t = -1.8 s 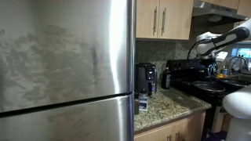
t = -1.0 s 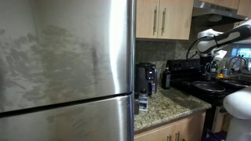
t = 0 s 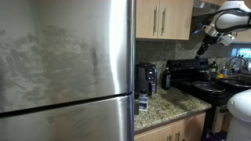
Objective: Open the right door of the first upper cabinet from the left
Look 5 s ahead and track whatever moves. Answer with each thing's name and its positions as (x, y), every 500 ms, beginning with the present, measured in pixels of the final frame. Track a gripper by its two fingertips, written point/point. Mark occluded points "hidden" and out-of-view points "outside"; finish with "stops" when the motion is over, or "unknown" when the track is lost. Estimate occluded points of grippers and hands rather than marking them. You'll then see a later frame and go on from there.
gripper: (201, 54)/(197, 58) (199, 45)/(195, 48) (187, 29)/(181, 30) (185, 25)/(179, 24) (178, 25)/(171, 24) (173, 22)/(166, 21) (171, 22)/(164, 21) (170, 22)/(163, 21) (168, 24)/(163, 23) (164, 23)/(163, 23) (166, 23)/(164, 23)

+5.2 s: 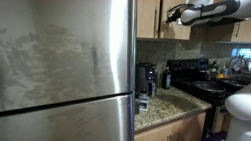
light wooden cabinet door: (176, 18) (182, 18) (195, 17) (211, 18) stops
gripper: (168, 22)/(167, 22) (179, 20)/(178, 20) (203, 17)/(201, 17) (243, 28)/(241, 28) outside outside/(238, 61) (237, 53)/(225, 51) (232, 21)/(220, 17) (231, 19)/(219, 15) (221, 7)/outside (218, 5)/outside

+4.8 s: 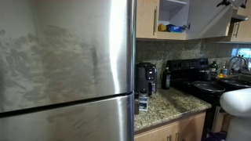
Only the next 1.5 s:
light wooden cabinet door: (210, 18) (211, 18) (214, 18) (216, 18)
gripper: (218, 4)/outside (218, 8)/outside (224, 9)/(217, 0) (240, 17)/(236, 7)

